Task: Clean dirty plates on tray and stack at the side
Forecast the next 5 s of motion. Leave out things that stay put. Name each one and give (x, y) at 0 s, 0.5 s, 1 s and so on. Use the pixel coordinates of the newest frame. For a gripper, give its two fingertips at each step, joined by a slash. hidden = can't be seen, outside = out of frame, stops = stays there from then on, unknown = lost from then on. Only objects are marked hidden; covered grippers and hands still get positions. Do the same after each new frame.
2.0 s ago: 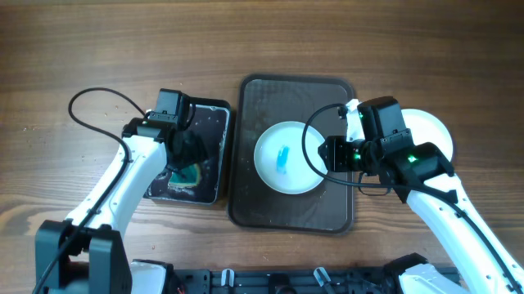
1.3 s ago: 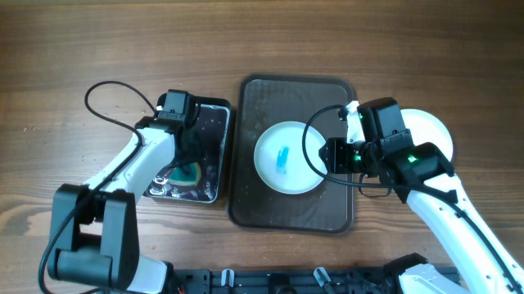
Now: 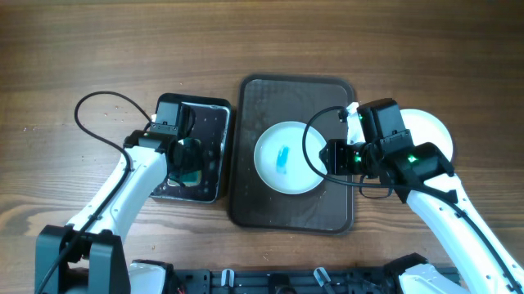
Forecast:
green and yellow sponge: (189, 163) (189, 157) (189, 151) (189, 145) (230, 138) (289, 149) (277, 155) (289, 150) (299, 167) (297, 161) (292, 150)
robot's left gripper: (170, 167)/(196, 161) (185, 165)/(186, 165) (178, 146)/(178, 146) (183, 145)/(183, 145) (220, 136)/(220, 136) (287, 150)/(287, 150) (265, 152)/(265, 152) (293, 150)/(293, 150) (307, 167)/(307, 167) (272, 171)/(272, 171) (272, 147)/(272, 147)
robot's right gripper: (321, 155)/(337, 154) (322, 155)/(338, 154) (339, 145)/(357, 149) (326, 159)/(338, 160) (325, 160)/(325, 160) stops

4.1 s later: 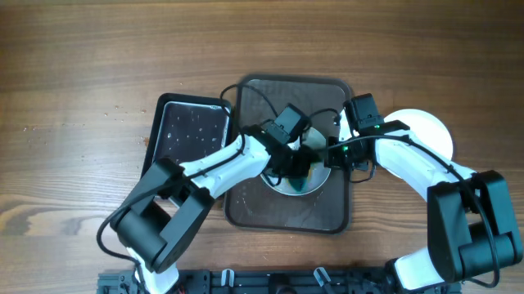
green and yellow sponge: (301, 170) (296, 159) (291, 148) (298, 152) (283, 154) (275, 149) (274, 154) (274, 156) (284, 158) (292, 161) (277, 160)
robot's left gripper: (305, 172)/(305, 172) (266, 166)/(266, 166) (280, 144)/(280, 144) (304, 155)/(304, 155) (275, 152)/(275, 152) (264, 146)/(264, 146) (272, 146)/(277, 146) (267, 149)/(276, 150) (284, 152)/(284, 152) (286, 161)/(287, 161) (265, 154)/(265, 154)

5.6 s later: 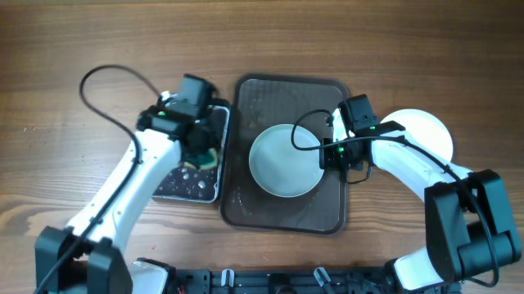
white plate with blue smear: (287, 161) (287, 161) (286, 155) (248, 133) (200, 129) (196, 121) (199, 111) (202, 110) (199, 109) (196, 108) (195, 107)
green and yellow sponge: (201, 151) (190, 163) (188, 156) (187, 156) (187, 156) (187, 156) hidden (187, 156) (187, 156) hidden hidden
robot's left gripper: (197, 143)/(197, 143) (182, 158)/(204, 151) (133, 164)/(168, 141) (103, 186)/(132, 151) stops
robot's right gripper: (322, 162)/(322, 162) (322, 162)/(322, 162) (330, 154)/(330, 154) (285, 124)/(285, 124) (233, 112)/(233, 112) (225, 108)/(225, 107) (227, 101)/(227, 101) (224, 101)/(224, 101) (216, 102)/(216, 102) (213, 99)/(213, 99) (212, 98)/(212, 98)

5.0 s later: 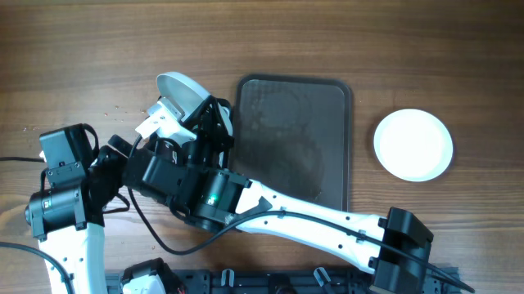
white plate with blue smear: (195, 107) (195, 107) (199, 113) (280, 96) (380, 104) (410, 135) (413, 144) stops
robot's right gripper: (212, 98)/(212, 98) (211, 98)/(212, 97) (223, 102)/(223, 101) (320, 76)/(321, 76) (436, 124)/(436, 124) (442, 169)/(444, 172) (418, 124)/(432, 135) (357, 187)/(391, 177) (361, 176)/(407, 147) (344, 179)/(385, 153) (342, 171)/(383, 146)

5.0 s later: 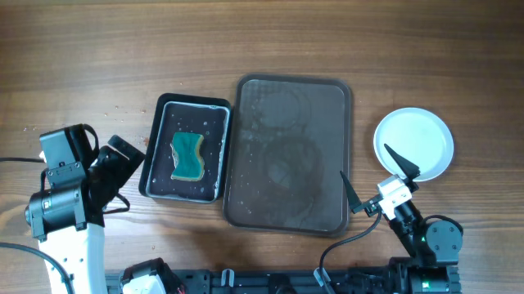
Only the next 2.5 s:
robot's left gripper: (103, 187)/(132, 151) (103, 187)/(132, 151) (106, 167)/(138, 135) (131, 151)/(170, 146) (151, 157)/(187, 155) (154, 157)/(190, 156)

